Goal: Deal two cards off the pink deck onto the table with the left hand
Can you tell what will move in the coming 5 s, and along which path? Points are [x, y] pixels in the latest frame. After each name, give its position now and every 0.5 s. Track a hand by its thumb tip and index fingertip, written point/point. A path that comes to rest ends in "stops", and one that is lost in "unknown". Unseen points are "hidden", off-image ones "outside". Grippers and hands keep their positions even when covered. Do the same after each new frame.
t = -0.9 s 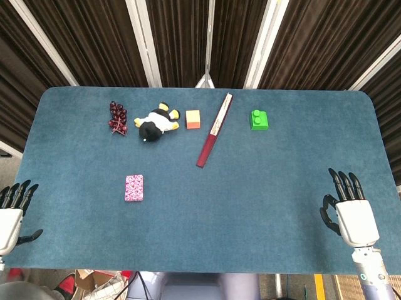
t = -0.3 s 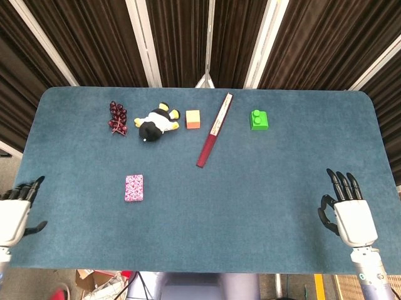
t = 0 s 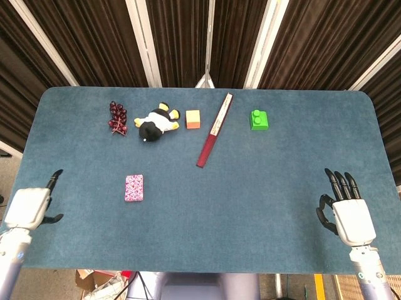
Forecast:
pink patterned card: [134, 188] [134, 188] [134, 188] [134, 188] [135, 189] [137, 187] [134, 209] [127, 227] [126, 230] stops
left hand: [63, 215]/[62, 170] [95, 207]/[99, 173] [120, 202]/[123, 167] [125, 203]/[129, 172] [130, 204]/[134, 174] [133, 203]/[138, 172] [127, 225]/[136, 194] [117, 242]/[130, 205] [120, 230]/[132, 187] [127, 210]/[132, 170] [133, 205]/[137, 171]

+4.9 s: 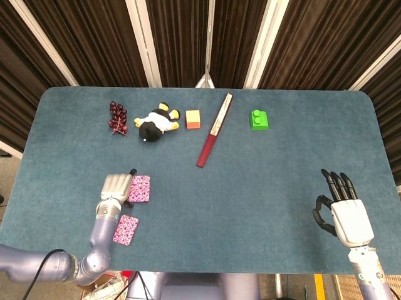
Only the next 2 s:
pink patterned card: [140, 189] [142, 191] [142, 187] [119, 190] [101, 193]
left hand: [132, 206]/[136, 171] [136, 205]/[139, 175] [137, 202]/[140, 172] [114, 206]/[117, 175] [96, 209]/[99, 178]

